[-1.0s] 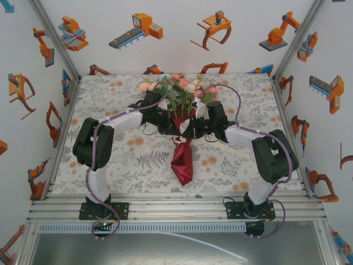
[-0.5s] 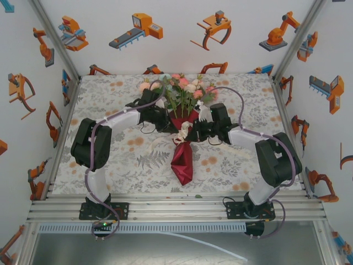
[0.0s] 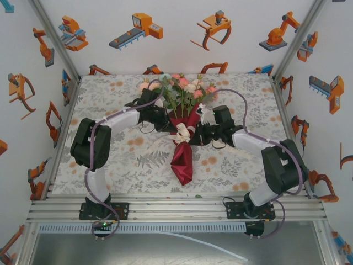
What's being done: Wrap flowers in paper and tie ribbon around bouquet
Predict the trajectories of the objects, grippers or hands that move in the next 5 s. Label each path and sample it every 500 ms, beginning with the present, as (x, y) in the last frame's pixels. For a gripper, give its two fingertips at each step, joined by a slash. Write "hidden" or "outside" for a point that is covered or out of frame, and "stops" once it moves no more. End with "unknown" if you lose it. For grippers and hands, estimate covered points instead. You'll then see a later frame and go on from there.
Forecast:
robot's left gripper: (175, 124)/(175, 124) (173, 124)/(177, 121) (177, 113)/(183, 111) (188, 116)/(194, 115) (193, 122)/(200, 121) (196, 124)/(196, 124) (174, 115)/(174, 115) (160, 120)/(160, 120) (150, 130)/(150, 130) (146, 129)/(146, 129) (149, 129)/(153, 127)
robot's right gripper: (189, 135)/(189, 135) (190, 137)/(190, 137) (190, 138)/(190, 138) (191, 138)/(191, 138) (191, 139)/(191, 139) (191, 139)/(191, 139) (197, 138)/(197, 138) (202, 139)/(202, 139) (214, 140)/(214, 140) (222, 140)/(222, 140) (218, 135)/(230, 140)

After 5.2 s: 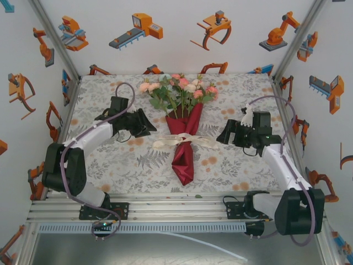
robot's left gripper: (147, 126)/(152, 122) (142, 127)/(149, 123) (143, 137)/(150, 133) (147, 140)/(156, 137) (155, 142)/(156, 142) (144, 134)/(144, 134) (139, 139)/(139, 139) (140, 138)/(144, 137) (111, 122)/(128, 113) (88, 140)/(108, 133) (88, 138)/(107, 132)
robot's right gripper: (221, 131)/(234, 134) (215, 136)/(226, 139) (207, 134)/(212, 135) (208, 130)/(208, 130) (209, 128)/(209, 128) (218, 134)/(218, 134) (226, 140)/(226, 140) (225, 139)/(228, 140) (233, 121)/(245, 124) (242, 125)/(259, 130) (238, 120)/(255, 123)

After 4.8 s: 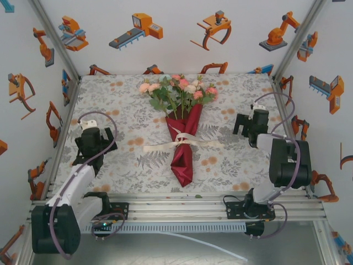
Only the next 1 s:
robot's left gripper: (87, 141)/(107, 135) (93, 133)/(110, 128) (100, 127)/(118, 125)

